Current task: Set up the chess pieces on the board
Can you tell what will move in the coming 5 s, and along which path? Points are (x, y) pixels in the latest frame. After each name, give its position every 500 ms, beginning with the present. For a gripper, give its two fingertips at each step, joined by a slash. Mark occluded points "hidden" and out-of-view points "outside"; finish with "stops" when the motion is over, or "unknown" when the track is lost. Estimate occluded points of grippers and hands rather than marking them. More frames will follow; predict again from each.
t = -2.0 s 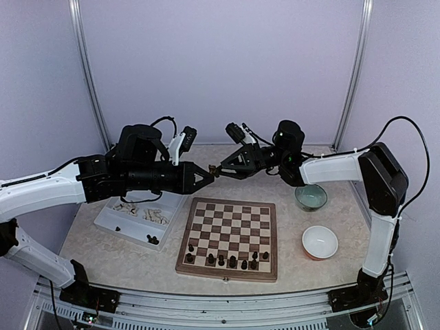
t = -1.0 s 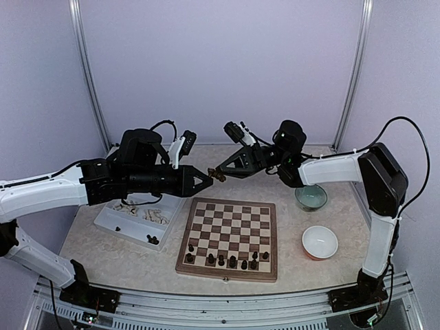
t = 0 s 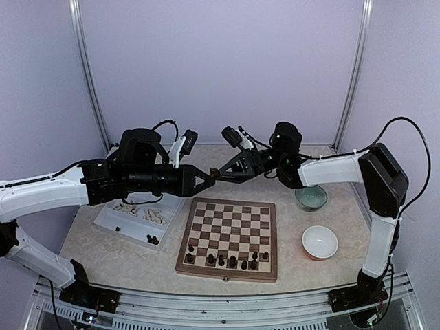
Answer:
dark chess knight: (217, 174) (217, 175) (216, 179) (225, 154) (247, 186) (264, 219) (265, 224) (265, 224) (265, 224) (265, 224) (261, 222)
dark chess rook: (213, 174) (210, 173) (208, 177) (191, 174) (170, 175) (157, 181) (157, 181) (159, 182) (161, 184) stops
robot's left gripper: (211, 181)/(213, 181) (208, 181)/(210, 181) (207, 184)/(209, 185) (191, 182)/(193, 182) (166, 185)/(168, 185) (155, 187)/(157, 187) (155, 187)/(158, 187) (157, 188)/(160, 189) (159, 190)/(161, 191) stops
robot's right gripper: (220, 173)/(215, 177) (219, 174)/(216, 176) (218, 178)/(217, 178) (225, 153)/(225, 153) (248, 186)/(248, 184) (265, 221)/(264, 219) (265, 228)/(260, 218) (267, 214)/(265, 203) (262, 218)/(262, 208) (264, 222)/(266, 213) (265, 221)/(266, 219)

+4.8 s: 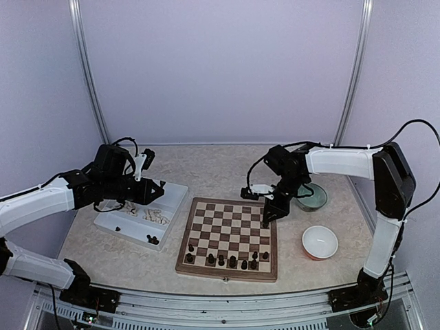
dark chess knight: (265, 224) (252, 219) (218, 239) (198, 253) (199, 256) stops
dark chess rook: (162, 185) (162, 185) (160, 184) (159, 183) (158, 182) (158, 182) (171, 193) hidden hidden hidden hidden
robot's left gripper: (160, 191)/(162, 192) (160, 191)/(162, 192) (158, 190)/(160, 190) (157, 188)/(159, 189) (156, 188)/(158, 188) (157, 188)/(159, 189) (167, 197)/(169, 197) (209, 219)/(210, 220) (218, 230)/(219, 231) stops
robot's right gripper: (265, 221)/(266, 218) (252, 218)/(252, 216) (203, 235)/(202, 233) (199, 252)/(198, 250) (197, 258)/(197, 256) (199, 261)/(196, 253) (202, 234)/(199, 224) (224, 218)/(220, 202) (226, 229)/(220, 213) (227, 226)/(225, 222) (227, 228)/(224, 220)

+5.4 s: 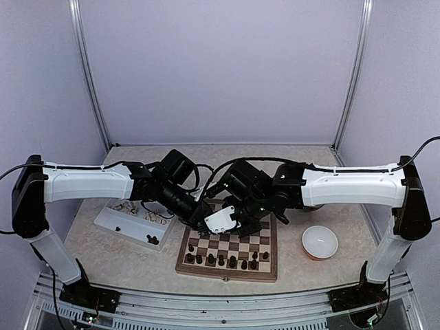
dark chess rook: hidden (234, 179) (234, 181) (234, 182) (234, 182) (234, 182) (246, 183) hidden hidden hidden hidden
robot's left gripper: (219, 231)/(221, 231) (193, 187)/(200, 192) (215, 187)/(226, 194) (229, 179)/(237, 184) (230, 180)/(237, 184) (231, 178)/(237, 181) (236, 175)/(239, 177) (267, 211)/(270, 214) (283, 251)/(284, 255) (274, 262)/(276, 265) (268, 264)/(270, 268)
robot's right gripper: (227, 227)/(225, 222) (231, 202)/(231, 198) (232, 191)/(232, 188) (233, 192)/(232, 190) (233, 193)/(232, 191) (233, 193)/(232, 191) (239, 200)/(236, 190) (290, 197)/(293, 185) (292, 192)/(297, 179) stops

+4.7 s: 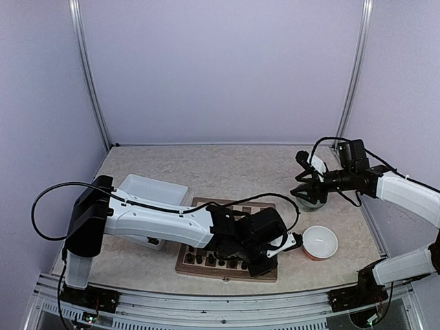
dark chess pawn: (154, 239) (154, 239) (154, 239) (154, 239) (154, 239) (154, 239) (154, 239) (154, 239) (154, 239) (158, 226) (189, 226)
robot's left gripper: (271, 264)/(273, 267) (268, 262)/(270, 267) (267, 261)/(270, 268) (266, 237)/(272, 248) (151, 189)/(162, 191) (146, 211)/(156, 211) (155, 236)/(163, 236) (151, 239)/(158, 239) (155, 242)/(159, 242) (156, 226)/(158, 226) (193, 223)/(195, 224)
robot's right gripper: (292, 192)/(297, 179) (292, 192)/(297, 179) (292, 192)/(297, 179) (292, 193)/(296, 180) (288, 181)/(291, 168) (286, 189)/(287, 179) (285, 191)/(286, 182) (285, 194)/(286, 185) stops

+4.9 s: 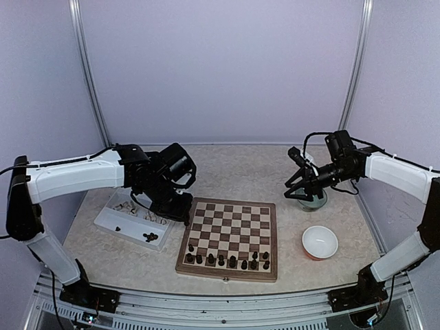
dark chess pawn: (186, 223) (205, 245) (204, 249) stops
robot's left gripper: (185, 220)/(187, 220) (205, 242)/(207, 244) (203, 247)/(206, 248) (202, 247)/(204, 248) (201, 248)/(205, 250) (199, 227)/(206, 231) (139, 225)/(148, 225) (146, 228)/(155, 228) (151, 235)/(158, 235) (154, 236)/(155, 236) (142, 236)/(151, 236)

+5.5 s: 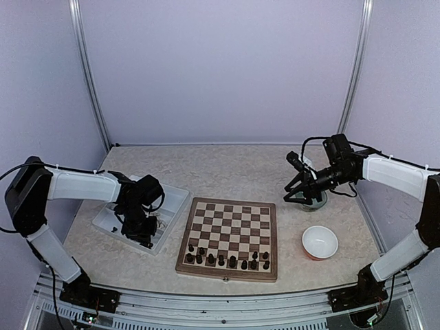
dark chess pawn: (146, 241) (147, 228) hidden hidden hidden hidden hidden hidden hidden hidden hidden
robot's left gripper: (146, 242)/(150, 242) (147, 225)/(150, 225) (186, 209)/(189, 210) (194, 216)/(197, 217) (202, 222)/(204, 224) (206, 214)/(212, 217) (202, 227)/(209, 230) (200, 223)/(207, 226) (177, 222)/(181, 223) (176, 222)/(182, 224) (178, 217)/(186, 219)
robot's right gripper: (285, 199)/(286, 190) (280, 197)/(281, 187) (281, 199)/(282, 190) (285, 201)/(286, 190) (287, 202)/(289, 190) (288, 203)/(290, 190) (290, 204)/(292, 191) (290, 208)/(292, 195) (289, 211)/(291, 198) stops

